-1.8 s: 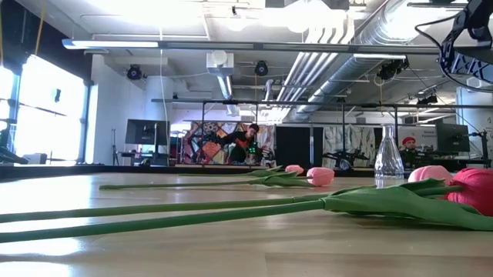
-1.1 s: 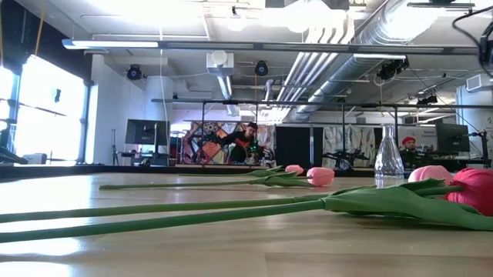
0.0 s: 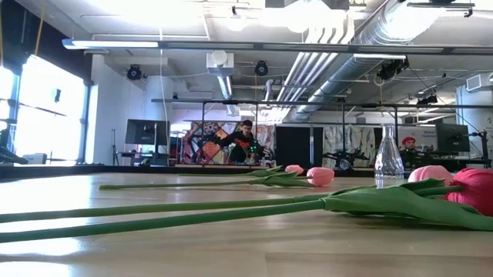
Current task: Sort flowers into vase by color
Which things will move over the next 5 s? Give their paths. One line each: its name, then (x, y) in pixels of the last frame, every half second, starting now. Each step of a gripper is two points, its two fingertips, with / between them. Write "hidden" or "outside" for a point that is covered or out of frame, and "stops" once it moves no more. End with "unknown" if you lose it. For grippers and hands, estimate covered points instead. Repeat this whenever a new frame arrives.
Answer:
robot's left gripper: outside outside outside outside outside outside outside (240, 37)/(242, 23) (276, 67)/(282, 47) (304, 124)/(309, 106) (295, 196)/(300, 191)
robot's right gripper: outside outside outside outside outside outside outside outside outside/(357, 1) outside outside/(367, 1)

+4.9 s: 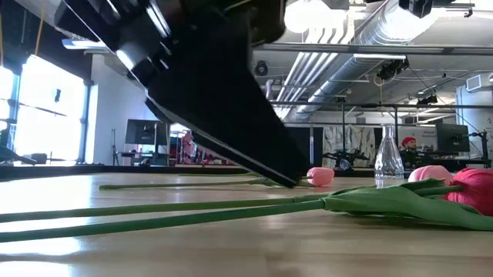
red tulip: (324, 206) (324, 207) (335, 210) (339, 166) (343, 72) (246, 14) (237, 20) (252, 13) (258, 11) stops
pink tulip: (297, 199) (295, 200) (306, 195) (310, 197) stops
robot's left gripper: (298, 180)/(303, 173) (288, 211)/(291, 212) (285, 220)/(286, 221) (297, 173)/(297, 172) (313, 83)/(313, 83) outside outside outside outside outside outside
robot's right gripper: outside/(366, 0) outside/(369, 5) outside/(370, 6) outside/(373, 4) outside/(372, 3) outside outside outside outside outside outside

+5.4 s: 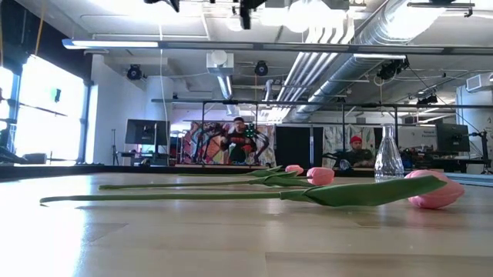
red tulip: (247, 15) (328, 5) (344, 11) (353, 14) (367, 14) (381, 11) (403, 18) (428, 3) hidden hidden hidden
robot's left gripper: outside outside outside (214, 1)/outside stops

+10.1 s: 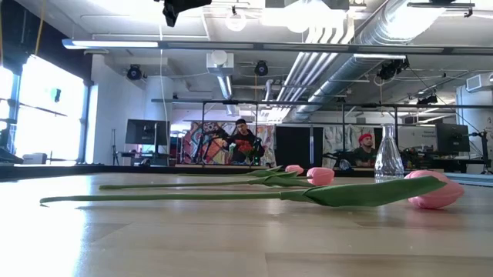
robot's right gripper: outside outside outside outside outside outside outside outside outside outside outside/(302, 8)

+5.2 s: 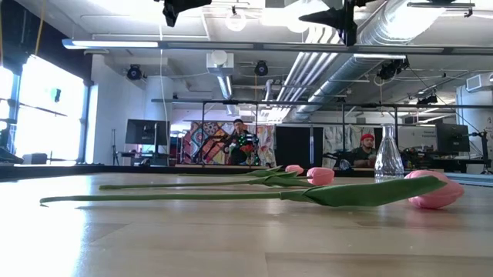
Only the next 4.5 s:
pink tulip: (311, 195) (311, 195) (311, 195) (311, 195) (311, 195) (311, 195) (311, 195) (311, 195) (307, 187) (298, 168)
robot's left gripper: (212, 2)/outside (212, 2)/outside (212, 2)/outside (211, 21)/(211, 7) (238, 69)/(236, 53) (257, 137)/(249, 126) (262, 146)/(253, 137) (251, 188)/(244, 185) (248, 210)/(247, 211) (251, 189)/(251, 189)
robot's right gripper: outside/(299, 17) (302, 4)/(306, 32) (321, 58)/(331, 74) (335, 73)/(346, 87) (362, 94)/(375, 105) (367, 94)/(380, 106) (374, 94)/(387, 105) (374, 94)/(387, 105) (374, 94)/(387, 106) (365, 84)/(377, 96)

